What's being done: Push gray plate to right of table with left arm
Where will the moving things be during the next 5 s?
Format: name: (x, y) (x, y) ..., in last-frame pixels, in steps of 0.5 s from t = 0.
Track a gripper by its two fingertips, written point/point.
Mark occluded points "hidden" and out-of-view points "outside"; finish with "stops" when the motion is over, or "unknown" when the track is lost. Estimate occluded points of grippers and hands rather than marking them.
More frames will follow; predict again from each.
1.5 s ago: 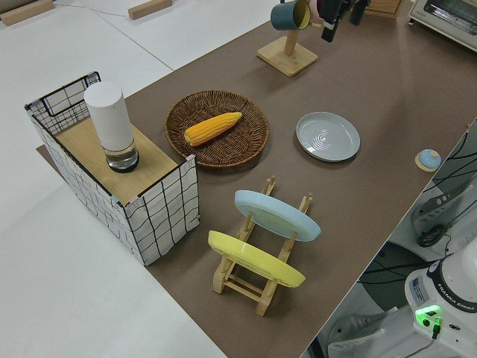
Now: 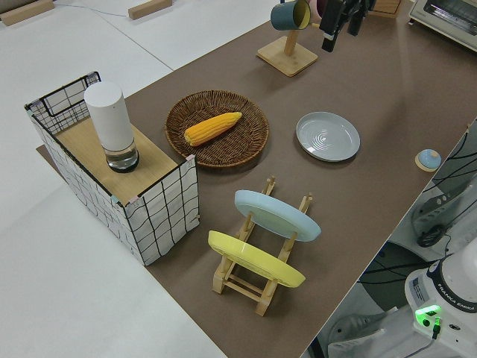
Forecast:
gray plate: (328, 136) (328, 136) (328, 136) (328, 136) (328, 136) (328, 137) (327, 137) (328, 136) (329, 134) (331, 131) (337, 126)
black robot gripper: (327, 50)/(352, 34) (312, 83)/(335, 66) (296, 115)/(319, 99) (294, 138)/(316, 120) (294, 159)/(315, 140) (300, 160)/(315, 145) (306, 162)/(315, 150) (310, 158)/(316, 150) (313, 155)/(317, 149) (317, 150)/(320, 147) (324, 145)/(327, 142)

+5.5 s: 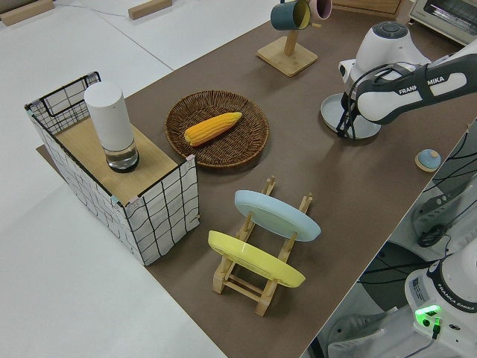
gray plate: (351, 116) (360, 111) (369, 105) (379, 99) (388, 92) (394, 87) (399, 82) stops
black robot gripper: (340, 136)/(343, 132) (349, 130)/(352, 126) (358, 123)/(361, 120) (368, 117)/(371, 113) (377, 110)/(380, 106) (383, 104)/(386, 100) (388, 100)/(391, 96) (390, 98)/(394, 94) (385, 98)/(396, 88) (381, 98)/(398, 82) (361, 104)/(380, 86)

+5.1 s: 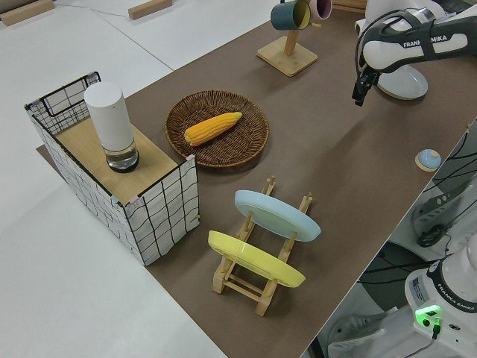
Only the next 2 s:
black robot gripper: (358, 104)/(377, 87) (350, 89)/(371, 71) (343, 73)/(364, 55) (336, 58)/(358, 40) (332, 40)/(354, 23)

